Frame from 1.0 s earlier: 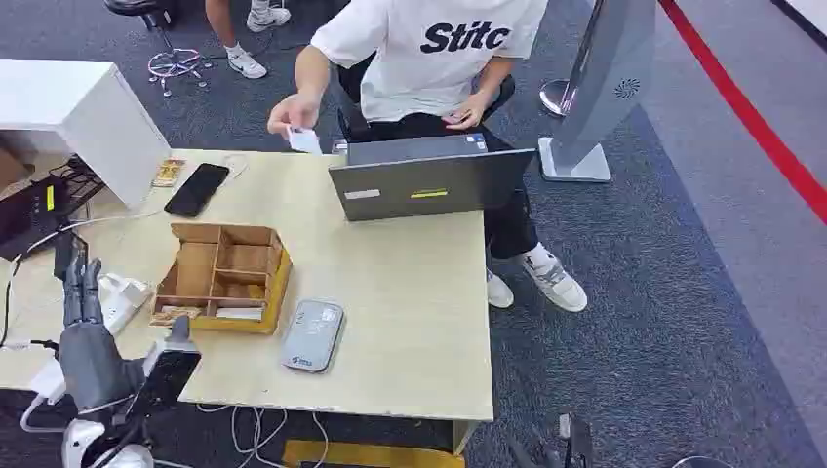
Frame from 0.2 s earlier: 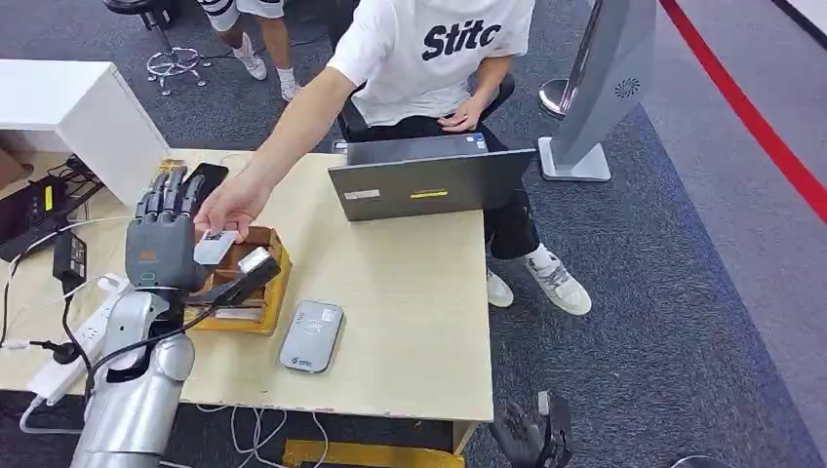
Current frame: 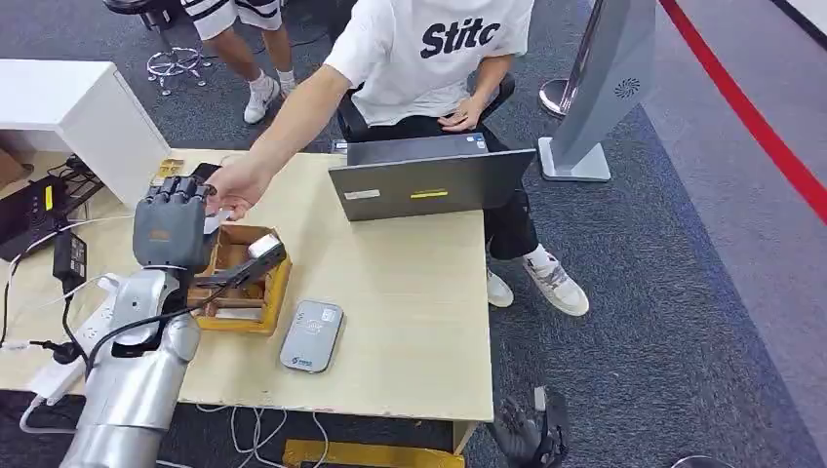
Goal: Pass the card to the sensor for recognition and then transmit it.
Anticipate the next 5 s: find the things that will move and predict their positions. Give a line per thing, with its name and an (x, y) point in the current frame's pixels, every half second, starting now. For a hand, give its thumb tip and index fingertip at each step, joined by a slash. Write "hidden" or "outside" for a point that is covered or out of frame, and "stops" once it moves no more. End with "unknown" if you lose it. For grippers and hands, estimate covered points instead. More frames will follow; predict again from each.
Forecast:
white card: (215, 220) (238, 233) (276, 277) (280, 274) (284, 271) (261, 234) (245, 223) (267, 197) (358, 94) (400, 116) (309, 168)
left robot hand: (211, 233)/(209, 189) (236, 245)/(234, 213) (275, 286)/(274, 257) (278, 282)/(280, 255) (282, 279)/(286, 252) (262, 243)/(265, 212) (245, 233)/(245, 200) (241, 237)/(242, 194) (246, 259)/(255, 186) (261, 303)/(270, 231) (233, 336)/(236, 264)
right robot hand: (510, 401)/(491, 421) (510, 397)/(494, 417) (511, 398)/(495, 417) (510, 396)/(495, 416) (508, 395)/(495, 415) (508, 395)/(495, 415) (508, 397)/(494, 418) (508, 397)/(494, 418) (512, 399)/(494, 419) (523, 404)/(497, 419) (527, 404)/(500, 417)
seated person's left hand: (212, 211)/(203, 200) (292, 154)/(286, 156) (383, 104)/(382, 115) (319, 132)/(314, 139) (255, 160)/(246, 163) (189, 261)/(175, 262) (189, 249)/(176, 251) (250, 180)/(233, 181) (352, 93)/(344, 102) (400, 105)/(392, 115) (318, 146)/(308, 156)
seated person's right hand: (439, 120)/(443, 129) (428, 109)/(425, 123) (414, 97)/(403, 117) (419, 102)/(410, 120) (423, 108)/(416, 124) (421, 117)/(416, 131) (418, 121)/(413, 135) (420, 115)/(414, 129) (428, 107)/(421, 116) (425, 95)/(424, 107) (436, 100)/(435, 110)
standing person's left hand: outside outside outside outside (244, 48)/(246, 57) (211, 38)/(220, 44) (153, 25)/(160, 32) (114, 12)/(121, 19) outside outside outside
standing person's right hand: outside outside outside outside (305, 63)/(300, 74) (264, 42)/(257, 50) (181, 28)/(179, 38) (133, 6)/(132, 13) outside outside outside

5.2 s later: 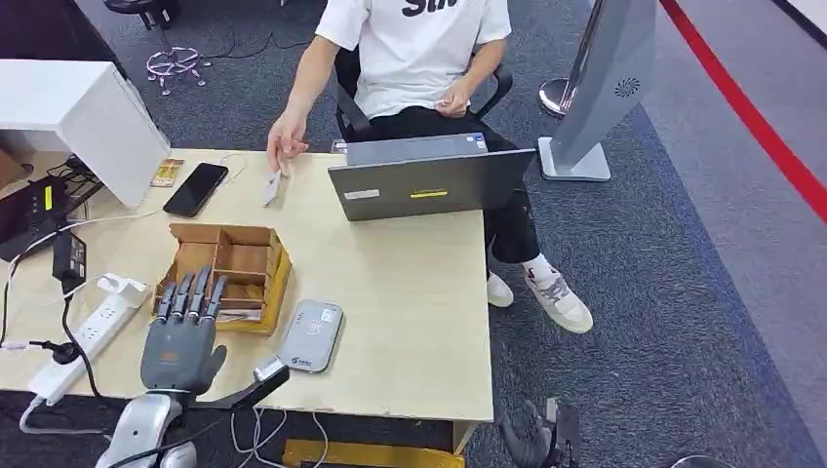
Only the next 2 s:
white card: (273, 189) (262, 208) stops
left robot hand: (222, 349)/(222, 277) (229, 337)/(230, 271) (225, 323)/(225, 296) (215, 282)/(212, 252) (208, 234)/(204, 204)
right robot hand: (529, 403)/(501, 416) (525, 397)/(496, 412) (523, 397)/(496, 412) (519, 394)/(496, 412) (513, 390)/(496, 411)
seated person's left hand: (286, 163)/(274, 172) (317, 150)/(304, 150) (315, 151)/(300, 150) (303, 146)/(290, 147) (279, 138)/(269, 141)
seated person's right hand: (441, 102)/(439, 111) (438, 107)/(434, 119) (433, 69)/(425, 88) outside outside

